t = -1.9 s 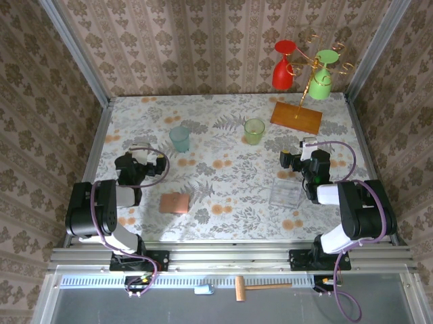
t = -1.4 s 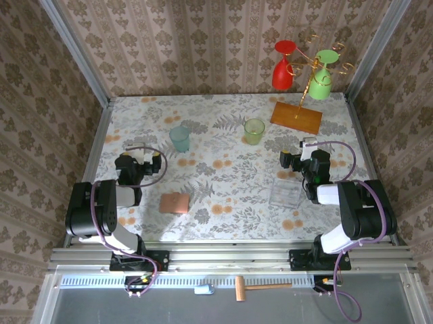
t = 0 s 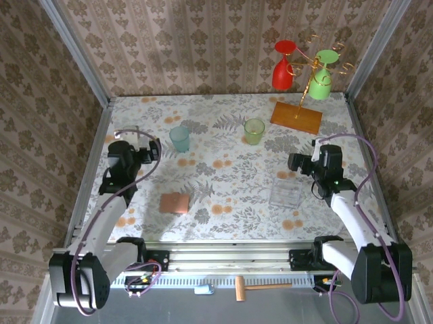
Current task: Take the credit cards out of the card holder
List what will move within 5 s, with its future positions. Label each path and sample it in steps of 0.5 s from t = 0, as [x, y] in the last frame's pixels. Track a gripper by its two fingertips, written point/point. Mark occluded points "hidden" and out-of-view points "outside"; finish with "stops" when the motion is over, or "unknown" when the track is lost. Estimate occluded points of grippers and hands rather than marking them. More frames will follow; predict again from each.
clear plastic tray: [286, 193] [286, 193] [286, 193] [286, 193] [285, 193] [284, 193] [283, 193] [282, 192] [275, 186] [244, 171] [235, 164]
robot's left gripper: [128, 141]/[154, 139] [134, 143]/[159, 142] [134, 153]/[159, 152] [129, 155]/[154, 153] stops
robot's right gripper: [294, 156]/[317, 158] [298, 175]/[318, 183] [303, 181]/[312, 184] [302, 183]/[306, 185] [299, 185]/[303, 186] [298, 184]/[300, 185] [297, 185]/[299, 186] [297, 185]/[298, 185] [292, 180]/[292, 180] [258, 160]/[258, 160] [245, 153]/[245, 153]

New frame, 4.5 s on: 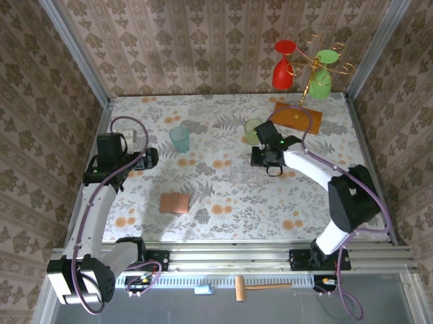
clear plastic tray: [244, 171] [235, 164] stops
pink leather card holder: [175, 203] [175, 203] [175, 203] [175, 203] [175, 203] [175, 203] [175, 203] [175, 203] [175, 203] [177, 204] [184, 205]
robot's left gripper: [128, 155]/[153, 153] [128, 156]/[153, 154] [128, 156]/[153, 154] [129, 156]/[154, 154] [129, 156]/[154, 155] [135, 162]/[157, 157] [156, 198]/[175, 187] [164, 210]/[179, 198] [164, 216]/[176, 205] [165, 212]/[174, 203] [173, 209]/[181, 203]
robot's right gripper: [258, 160]/[258, 160] [245, 153]/[245, 153] [246, 154]/[246, 154] [246, 154]/[247, 154] [245, 154]/[248, 154] [246, 148]/[249, 148] [229, 155]/[234, 155] [192, 177]/[196, 176] [178, 190]/[183, 188] [182, 198]/[186, 196] [191, 205]/[194, 205]

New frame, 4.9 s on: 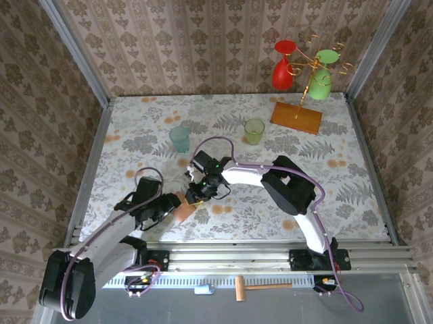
pink leather card holder: [181, 206] [198, 204] [217, 202] [223, 204] [224, 207] stops
robot's left gripper: [170, 210]/[178, 203] [188, 204]/[197, 199] [211, 199]/[220, 195] [216, 201]/[224, 197] [216, 206]/[224, 202] [206, 201]/[215, 196] [193, 195]/[201, 189] [191, 196]/[199, 190] stops
robot's right gripper: [189, 204]/[192, 203] [207, 208]/[211, 208] [229, 207]/[233, 207] [235, 210]/[239, 211] [235, 215]/[239, 215] [239, 208]/[245, 208] [234, 208]/[237, 203] [236, 214]/[236, 204] [231, 214]/[230, 203] [229, 213]/[228, 203] [228, 211]/[227, 203]

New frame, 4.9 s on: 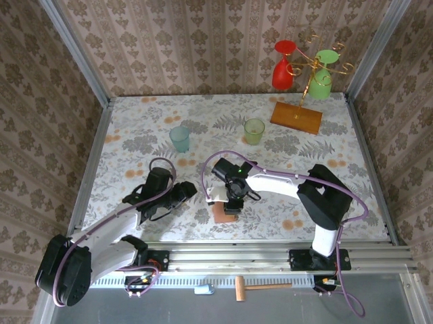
robot's left gripper: [189, 196]/[196, 190] [189, 196]/[196, 191] [189, 198]/[196, 192] [192, 198]/[199, 192] [191, 192]/[198, 186] [183, 184]/[189, 178] [185, 182]/[191, 176] [185, 184]/[191, 178] [185, 184]/[191, 177] [188, 186]/[194, 180] [191, 185]/[197, 180]
robot's right gripper: [228, 211]/[227, 203] [227, 209]/[226, 205] [224, 206]/[224, 205] [224, 208]/[225, 200] [224, 199]/[232, 190] [227, 198]/[239, 195] [220, 202]/[236, 200] [221, 203]/[237, 202] [228, 204]/[239, 203] [237, 205]/[243, 205] [236, 205]/[241, 205]

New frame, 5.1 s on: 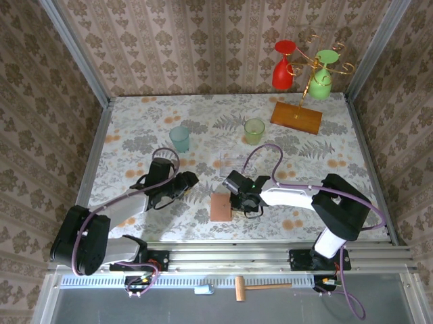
pink leather card holder: [221, 207] [221, 207] [222, 205] [222, 203] [222, 201] [223, 200] [227, 199] [233, 199] stops
robot's left gripper: [192, 186]/[198, 180] [194, 186]/[200, 180] [195, 186]/[201, 180] [196, 186]/[202, 180] [196, 186]/[202, 180] [196, 186]/[203, 181] [211, 185]/[219, 181] [223, 184]/[231, 181] [234, 188]/[241, 185] [239, 190]/[245, 187] [240, 192]/[246, 189]
robot's right gripper: [236, 205]/[240, 205] [235, 204]/[237, 204] [236, 199]/[237, 199] [237, 195]/[238, 195] [233, 189]/[234, 189] [231, 188]/[232, 188] [245, 188]/[245, 188] [258, 194]/[258, 194] [260, 197]/[260, 197] [255, 197]/[256, 197] [256, 194]/[261, 195]

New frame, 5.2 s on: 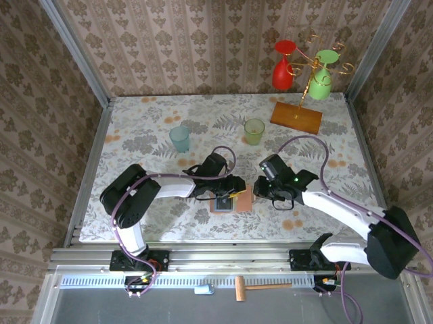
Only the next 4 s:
robot's left gripper: [240, 191]/[246, 189] [239, 192]/[244, 189] [231, 185]/[236, 182] [215, 199]/[221, 196] [213, 201]/[219, 198] [212, 202]/[218, 199] [210, 201]/[216, 199] stops
robot's right gripper: [257, 190]/[262, 191] [241, 200]/[243, 201] [243, 201]/[245, 202] [241, 202]/[243, 202] [241, 202]/[242, 202] [242, 202]/[243, 203] [243, 204]/[244, 204] [239, 198]/[240, 198] [238, 199]/[238, 200]

